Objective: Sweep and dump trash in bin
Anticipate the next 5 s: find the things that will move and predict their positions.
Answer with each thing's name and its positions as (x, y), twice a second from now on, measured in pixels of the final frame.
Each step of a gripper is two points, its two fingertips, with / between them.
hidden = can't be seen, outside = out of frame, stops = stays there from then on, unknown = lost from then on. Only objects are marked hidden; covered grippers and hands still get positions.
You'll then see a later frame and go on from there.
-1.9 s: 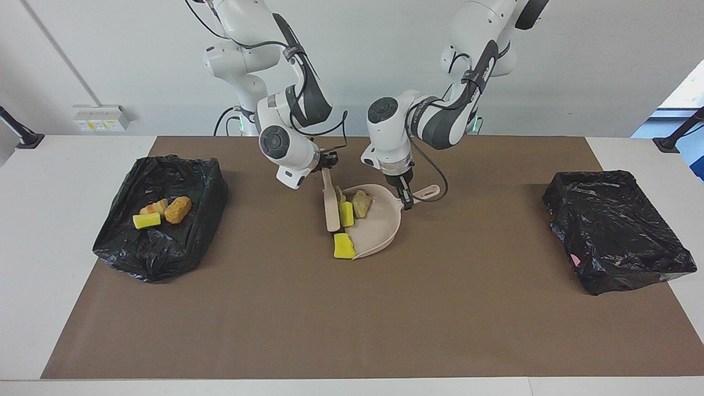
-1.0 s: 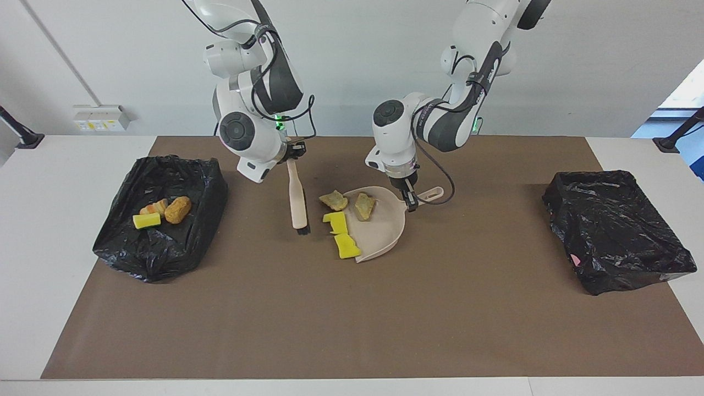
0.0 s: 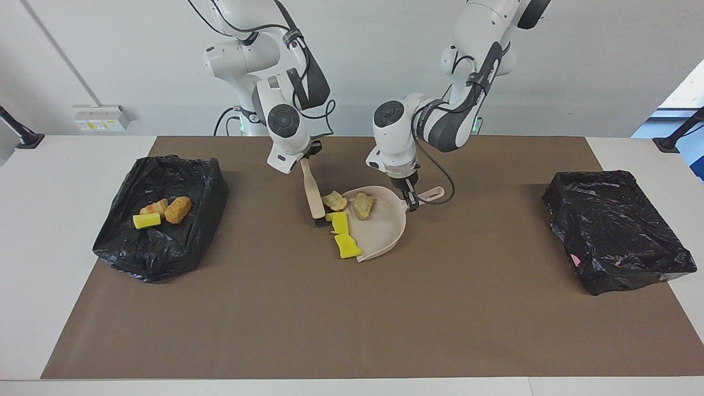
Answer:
wooden hand brush: (312, 192) (335, 190) (342, 187) (321, 205) (308, 236) (334, 231) (345, 221) (363, 204) (352, 201) (337, 190) (339, 171)
beige dustpan: (378, 219) (380, 219) (381, 219) (382, 220) (383, 221) (384, 223) (386, 223) (386, 222) (388, 218) (403, 217) (444, 212)
yellow sponge piece: (348, 246) (349, 250) (347, 252) (347, 253) (349, 252) (358, 246) (366, 237) (385, 245) (381, 241) (396, 240) (440, 235)
yellow and green sponge piece: (338, 222) (353, 227) (355, 228) (358, 231) (362, 233) (368, 230) (375, 226) (397, 229) (396, 228) (413, 228) (455, 221)
tan food scrap: (363, 206) (365, 204) (379, 210) (386, 215) (387, 216) (390, 217) (392, 218) (393, 218) (393, 217) (410, 215) (451, 209)
golden-brown food scrap: (334, 201) (348, 199) (363, 200) (369, 201) (369, 204) (371, 204) (373, 205) (377, 203) (380, 200) (398, 199) (435, 192)
robot's left gripper: (409, 203)/(413, 210) (411, 203)/(414, 210) (411, 203)/(415, 211) (410, 202)/(414, 210) (412, 202)/(417, 209) (414, 203)/(419, 210) (416, 204)/(421, 211) (416, 204)/(421, 212) (419, 206)/(421, 214) (439, 207)/(441, 216) (487, 197)/(490, 206)
robot's right gripper: (311, 158)/(318, 156) (337, 156)/(344, 154) (326, 149)/(333, 146) (290, 169)/(298, 166) (279, 202)/(287, 199) (309, 196)/(316, 193) (328, 182)/(335, 178) (341, 172)/(347, 168) (328, 168)/(335, 165) (316, 153)/(324, 150) (336, 131)/(344, 130)

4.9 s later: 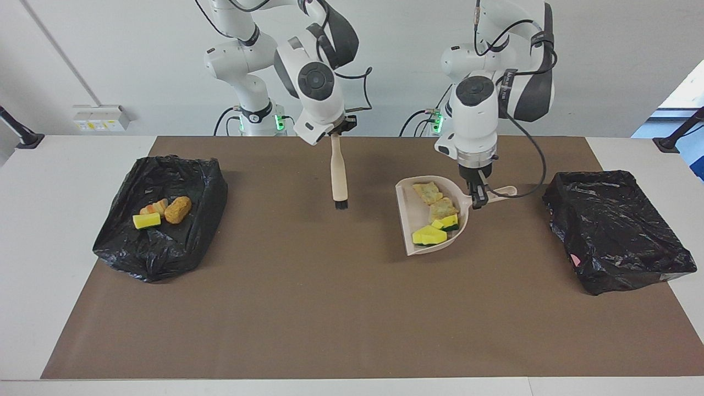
beige dustpan: (435, 212) (478, 211) (567, 209) (624, 208) (664, 205) (679, 197) (690, 187) (681, 189) (608, 214) (518, 239) (461, 247)
yellow sponge piece: (429, 235) (478, 235) (576, 232) (633, 232) (659, 234) (640, 238) stops
yellow and green sponge piece: (445, 222) (492, 219) (585, 214) (646, 214) (674, 215) (646, 214) (639, 215) stops
tan food scrap: (442, 209) (484, 207) (568, 205) (630, 204) (660, 204) (626, 214) (619, 217) stops
golden-brown food scrap: (427, 192) (464, 190) (544, 188) (604, 188) (634, 187) (603, 200) (596, 202) stops
robot's left gripper: (473, 200)/(476, 208) (540, 190)/(547, 198) (624, 185)/(635, 193) (697, 186)/outside outside outside outside outside (633, 194)/(643, 204) (542, 208)/(553, 216) (463, 212)/(474, 216)
robot's right gripper: (330, 134)/(338, 133) (335, 126)/(343, 126) (338, 131)/(345, 130) (340, 130)/(347, 130) (340, 132)/(347, 131) (338, 134)/(347, 134) (333, 133)/(358, 133) (327, 133)/(355, 133) (292, 139)/(323, 140) (237, 144)/(273, 143) (175, 131)/(214, 131)

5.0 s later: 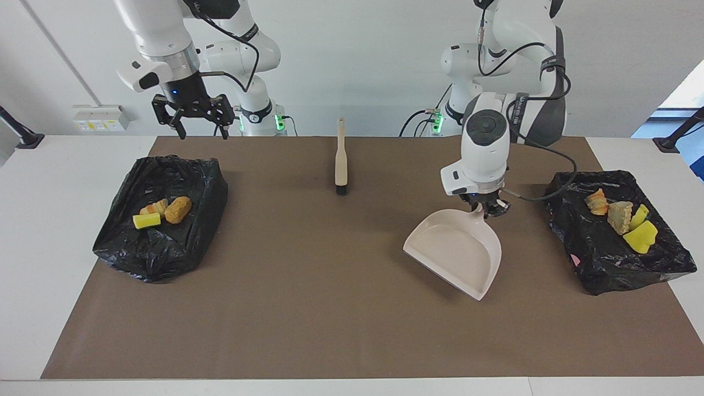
beige dustpan: (458, 248) (418, 258) (373, 277) (365, 277) (356, 276) stops
robot's left gripper: (459, 212)/(469, 216) (408, 222)/(419, 223) (366, 238)/(377, 238) (354, 239)/(365, 239) (350, 238)/(361, 238) (350, 238)/(361, 238) (345, 236)/(369, 236) (392, 221)/(427, 219) (472, 187)/(511, 189) (531, 145)/(572, 149) (550, 127)/(592, 131)
robot's right gripper: (172, 129)/(211, 129) (159, 122)/(198, 123) (160, 125)/(200, 124) (163, 125)/(203, 124) (159, 126)/(198, 126) stops

